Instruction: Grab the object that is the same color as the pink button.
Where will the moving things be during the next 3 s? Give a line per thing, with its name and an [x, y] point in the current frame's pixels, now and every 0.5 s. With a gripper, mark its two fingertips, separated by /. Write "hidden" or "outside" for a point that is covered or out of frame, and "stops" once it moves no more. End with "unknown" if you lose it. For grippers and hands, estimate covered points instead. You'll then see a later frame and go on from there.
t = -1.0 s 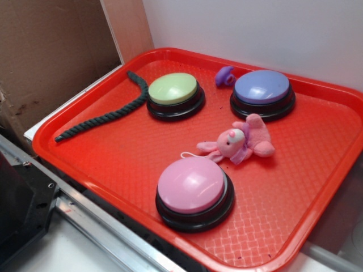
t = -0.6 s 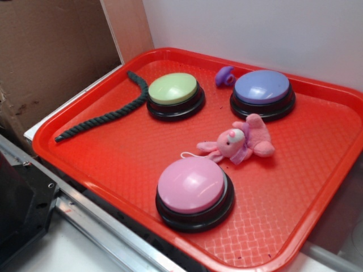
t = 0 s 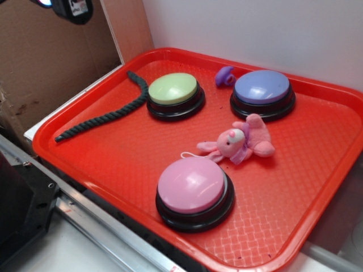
pink plush bunny: [242, 142] [242, 142] [242, 142] [241, 141] [240, 141] [225, 132] [140, 54]
robot's right gripper: [55, 10]/[81, 22] [143, 50]/[161, 72] [198, 104]/[211, 131] [231, 132]/[244, 162] [233, 140]/[250, 164] [227, 139]/[241, 157] [135, 52]/[155, 57]

